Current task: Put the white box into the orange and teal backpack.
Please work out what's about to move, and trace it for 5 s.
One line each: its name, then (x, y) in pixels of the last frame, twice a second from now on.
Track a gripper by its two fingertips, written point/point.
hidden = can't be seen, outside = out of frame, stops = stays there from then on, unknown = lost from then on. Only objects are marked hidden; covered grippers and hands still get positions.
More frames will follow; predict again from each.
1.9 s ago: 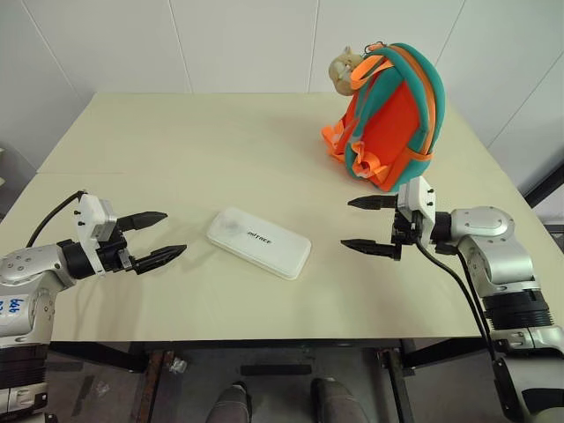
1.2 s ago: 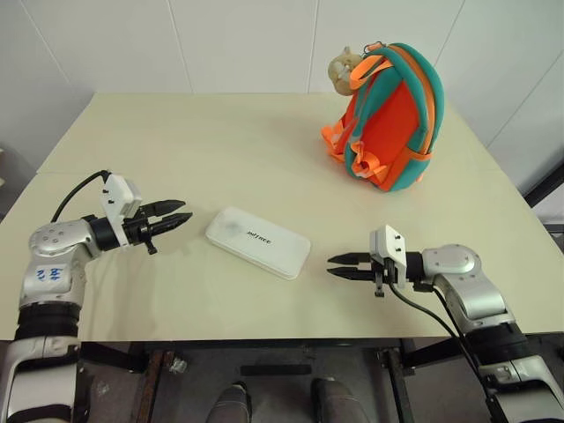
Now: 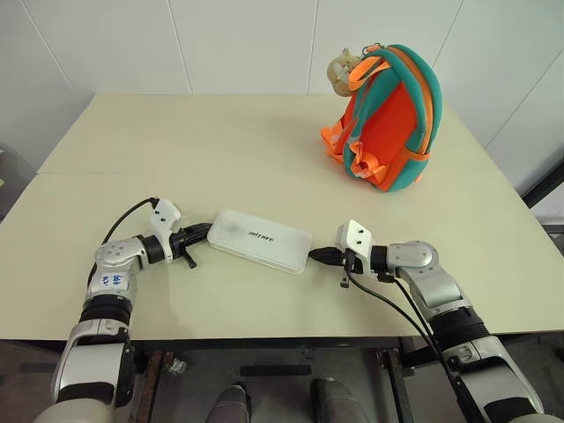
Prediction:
white box: (260, 241) (268, 246) (275, 249) (275, 249) (275, 249) (273, 249) (264, 247) (257, 249) (266, 254) stops
left gripper: (212, 225)/(212, 227) (217, 241)/(217, 244) (221, 254)/(222, 257) (211, 251)/(220, 261) (219, 253)/(226, 253) (231, 250)/(239, 246) (241, 249)/(250, 243) (225, 259)/(232, 263) (195, 260)/(206, 280) (182, 250)/(189, 262) (202, 241)/(203, 243)
right gripper: (308, 253)/(308, 255) (319, 249)/(319, 252) (328, 247)/(328, 249) (342, 235)/(339, 256) (339, 232)/(337, 260) (326, 235)/(325, 263) (318, 235)/(318, 267) (330, 236)/(329, 267) (330, 237)/(326, 270) (336, 243)/(334, 257) (340, 247)/(340, 249)

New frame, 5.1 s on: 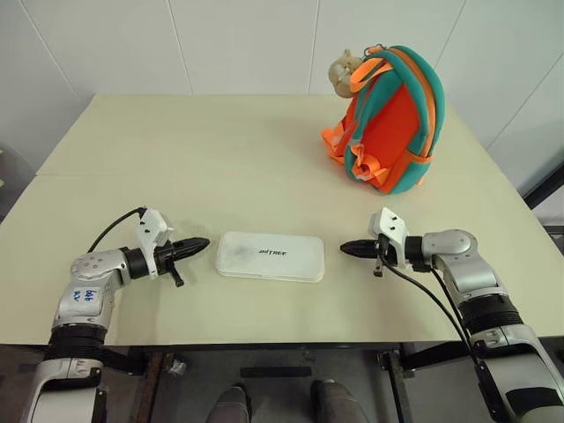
white box: (270, 256) (270, 256) (270, 256) (270, 256) (270, 256) (274, 254) (276, 253) (276, 252) (262, 242) (258, 225) (257, 220)
left gripper: (209, 240)/(210, 242) (189, 236)/(201, 250) (210, 246)/(215, 242) (207, 250)/(211, 248) (229, 248)/(235, 242) (242, 254)/(247, 243) (246, 255)/(251, 248) (243, 259)/(247, 255) (227, 255)/(230, 251) (228, 242)/(230, 238) (227, 239)/(230, 234)
right gripper: (340, 247)/(340, 249) (352, 242)/(347, 270) (345, 240)/(344, 270) (345, 244)/(344, 273) (338, 249)/(336, 277) (327, 247)/(326, 277) (331, 250)/(332, 281) (348, 247)/(347, 279) (395, 199)/(380, 221) (424, 135)/(417, 141) (417, 138)/(402, 148)

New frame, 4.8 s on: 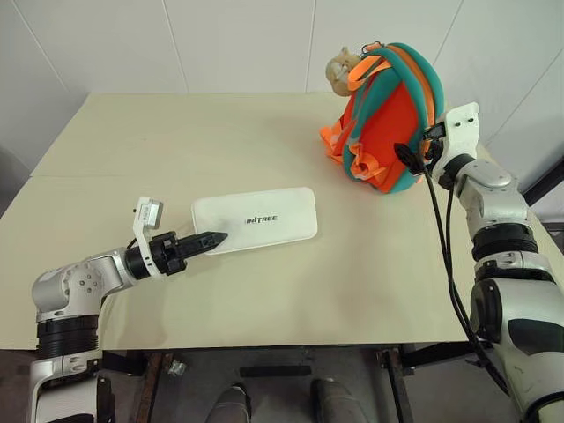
white box: (255, 220) (260, 219) (264, 219) (267, 219) (264, 219) (258, 220) (250, 220) (237, 214) (223, 207) (199, 197) (194, 189)
orange and teal backpack: (391, 120) (391, 128) (422, 142) (453, 156) (464, 159) (464, 159) (454, 158) (414, 159) (375, 160) (349, 190) (348, 210)
tan plush zipper charm: (346, 73) (342, 85) (371, 99) (400, 113) (409, 117) (408, 116) (397, 115) (353, 120) (309, 124) (297, 180) (300, 213)
left gripper: (226, 240)/(228, 234) (230, 238)/(234, 233) (233, 238)/(237, 232) (236, 237)/(240, 232) (234, 238)/(237, 232) (229, 238)/(232, 233) (221, 239)/(225, 233) (209, 233)/(212, 228) (197, 228)/(200, 223) (173, 226)/(175, 219) (165, 224)/(168, 217)
right gripper: (412, 132)/(395, 145) (424, 146)/(413, 154) (459, 164)/(439, 177) (494, 182)/(465, 199) (492, 181)/(460, 201) (466, 170)/(434, 190) (428, 157)/(397, 170) (373, 155)/(353, 163) (317, 152)/(308, 156) (327, 217)/(321, 223) (339, 257)/(334, 265)

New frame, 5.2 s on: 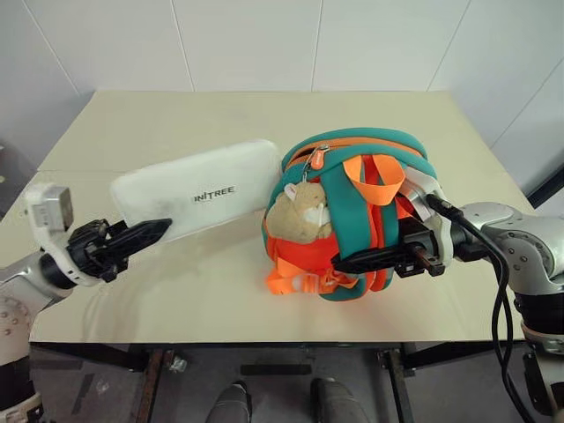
white box: (199, 192) (248, 197) (311, 198) hidden hidden hidden hidden hidden hidden hidden hidden
tan plush zipper charm: (299, 213) (302, 224) (296, 220) (293, 222) (294, 221) (296, 218) (295, 219) (291, 218) (216, 200) (247, 245) (246, 237)
left gripper: (169, 226)/(173, 220) (208, 207)/(214, 220) (271, 198)/(275, 215) (302, 199)/(302, 218) (287, 201)/(284, 241) (266, 211)/(265, 258) (276, 209)/(279, 242) (279, 206)/(285, 226) (204, 189)/(211, 206) (237, 234)/(247, 249) (216, 236)/(226, 265)
right gripper: (337, 257)/(332, 265) (337, 262)/(332, 270) (335, 263)/(330, 271) (330, 267)/(326, 274) (331, 264)/(326, 270) (333, 259)/(329, 266) (333, 261)/(329, 267) (332, 261)/(328, 267) (330, 264)/(326, 270) (324, 253)/(321, 257) (371, 235)/(365, 261)

